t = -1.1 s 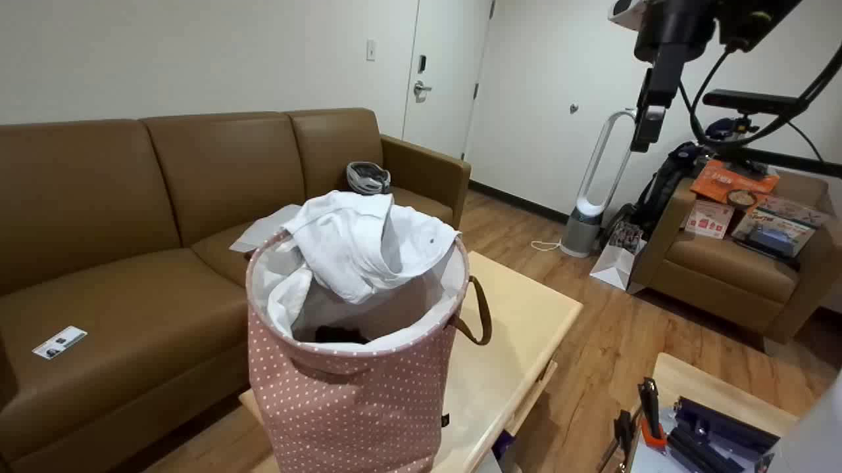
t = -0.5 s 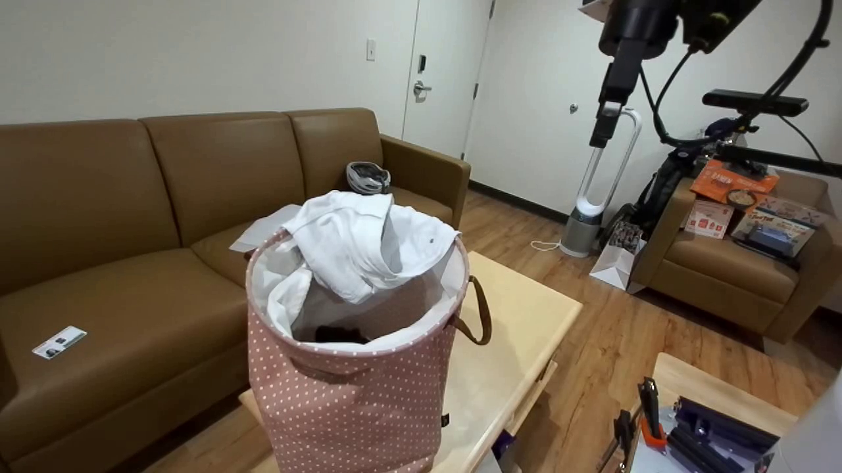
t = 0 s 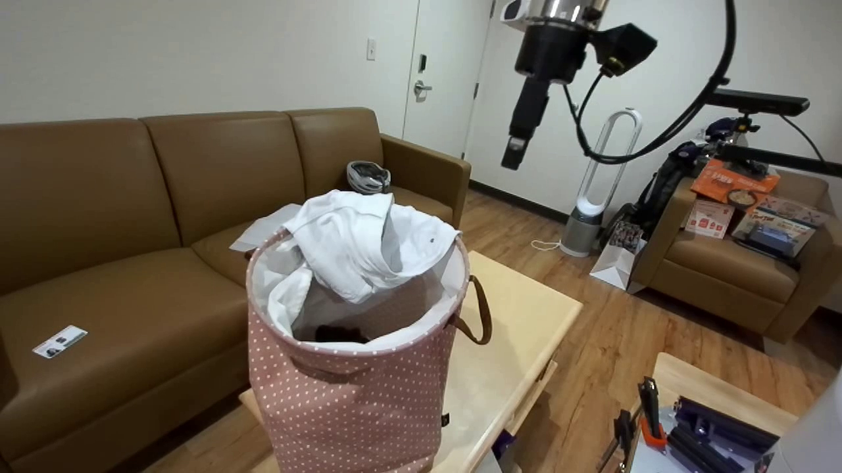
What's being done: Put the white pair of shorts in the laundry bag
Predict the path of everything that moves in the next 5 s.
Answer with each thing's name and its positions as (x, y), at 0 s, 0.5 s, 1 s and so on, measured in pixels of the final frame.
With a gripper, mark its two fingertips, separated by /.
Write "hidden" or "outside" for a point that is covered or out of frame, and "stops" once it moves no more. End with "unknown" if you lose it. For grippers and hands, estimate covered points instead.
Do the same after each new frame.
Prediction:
gripper: (515, 163)/(509, 169) (444, 194)/(435, 215) (408, 226)/(386, 253) (409, 221)/(383, 249) (410, 262)/(384, 295) (396, 274)/(372, 311) (386, 249)/(366, 287) (394, 245)/(378, 273) (389, 264)/(383, 274) (388, 301)/(386, 303) (388, 270)/(387, 271)

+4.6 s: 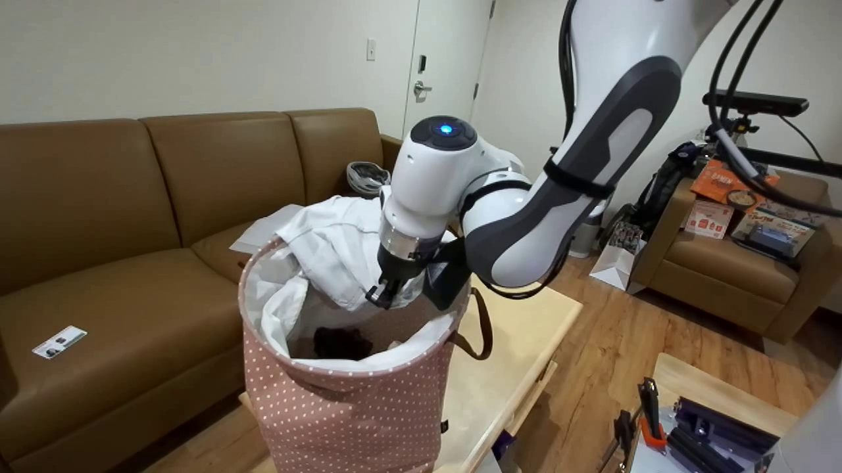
white shorts: (362, 250) (360, 244) (367, 222) (398, 159) (416, 127) (402, 88) (396, 80) (399, 111) (381, 173) (376, 254) (366, 340)
gripper: (386, 303)/(385, 304) (391, 258)/(389, 259) (389, 186)/(388, 187) (429, 81)/(428, 81) (426, 10)/(425, 10) outside outside outside (409, 18)/(409, 17) (394, 114)/(393, 113) (394, 124)/(390, 122)

